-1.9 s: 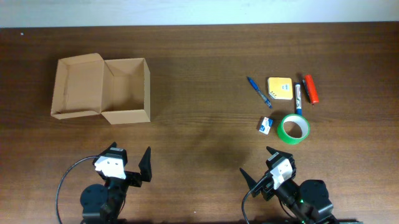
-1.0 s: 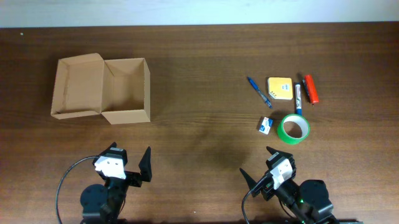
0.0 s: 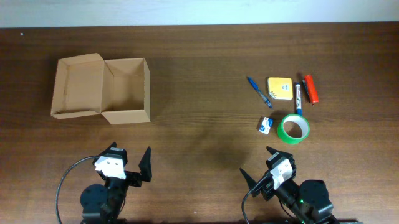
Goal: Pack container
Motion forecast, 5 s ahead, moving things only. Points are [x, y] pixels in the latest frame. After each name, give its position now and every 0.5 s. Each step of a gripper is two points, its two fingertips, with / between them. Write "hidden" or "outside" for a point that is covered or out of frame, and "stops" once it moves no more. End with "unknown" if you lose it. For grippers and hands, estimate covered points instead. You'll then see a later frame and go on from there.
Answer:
open cardboard box: [102, 89] [102, 89] [102, 89] [102, 89] [102, 89] [102, 89] [102, 89] [106, 83] [117, 78] [156, 66] [193, 80]
robot's left gripper: [117, 144]/[149, 148] [117, 145]/[149, 149] [117, 144]/[148, 148] [106, 135]/[140, 135] [104, 99]/[137, 98] [124, 79]/[155, 82] [134, 87]/[162, 91] [149, 92]/[151, 92] [157, 91]/[157, 91] [190, 97]/[190, 97] [201, 119]/[201, 119]

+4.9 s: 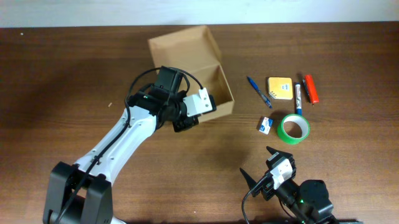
open cardboard box: [192, 77] [199, 90] [203, 93] [201, 95] stops
robot's left gripper: [200, 116]/[200, 116] [199, 127]/[199, 127] [201, 130]/[201, 130] [198, 124]/[198, 133] [197, 113]/[199, 143] [184, 96]/[196, 131] [147, 99]/[176, 123] [132, 111]/[166, 128] [135, 128]/[165, 148] [132, 126]/[162, 150] [132, 126]/[162, 150]

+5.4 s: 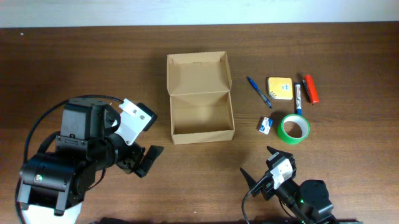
green tape roll: [294, 129] [294, 129] [294, 129] [294, 129] [294, 129] [293, 129] [293, 129] [292, 129] [292, 130] [295, 124] [278, 96]
robot's right gripper: [242, 169]/[267, 149] [242, 163]/[266, 148] [257, 148]/[283, 146] [263, 134]/[293, 137] [278, 119]/[309, 125] [293, 117]/[321, 128] [286, 124]/[313, 132] [294, 125]/[318, 133] [297, 132]/[311, 137] [304, 134]/[305, 134] [311, 90]/[311, 90]

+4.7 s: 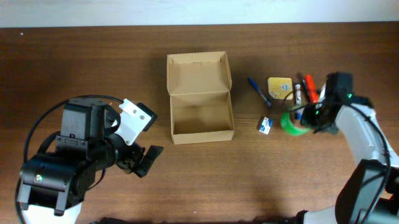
green tape roll: [296, 121] [266, 80] [216, 89] [193, 107] [189, 114] [188, 118] stops
robot's right gripper: [310, 122]/[310, 122] [286, 74]/[287, 74] [223, 83]/[223, 83] [202, 103]/[202, 103] [201, 109]/[201, 109] [198, 114]/[202, 112] [197, 116]/[204, 112] [213, 81]/[224, 78] [270, 62]/[287, 62] [269, 71]/[289, 71] [273, 77]/[296, 78]

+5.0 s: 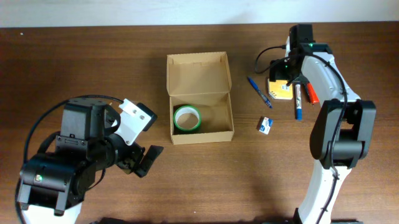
yellow sticky note pad: [280, 88] [280, 88] [281, 88] [281, 88] [281, 88] [279, 82] [260, 68] [224, 78] [215, 105] [218, 119] [218, 117]
robot's right gripper: [273, 77]/[296, 78] [268, 81]/[294, 84] [267, 84]/[293, 87] [269, 87]/[291, 90] [270, 88]/[290, 91] [270, 77]/[289, 80] [241, 68]/[261, 68] [197, 87]/[216, 82] [196, 109]/[214, 102] [205, 115]/[223, 111] [205, 113]/[223, 109]

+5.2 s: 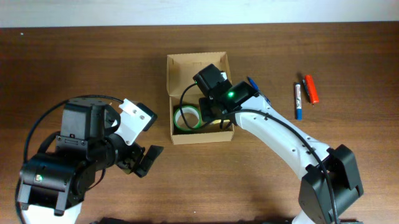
robot's right gripper: [207, 110]/[224, 107] [206, 99]/[224, 97] [205, 98]/[222, 97] [208, 107]/[225, 106] [205, 107]/[228, 106] [205, 108]/[230, 107] [212, 113]/[238, 112] [212, 119]/[240, 117] [230, 111]/[260, 109] [298, 90]/[331, 96] [309, 86]/[339, 88]

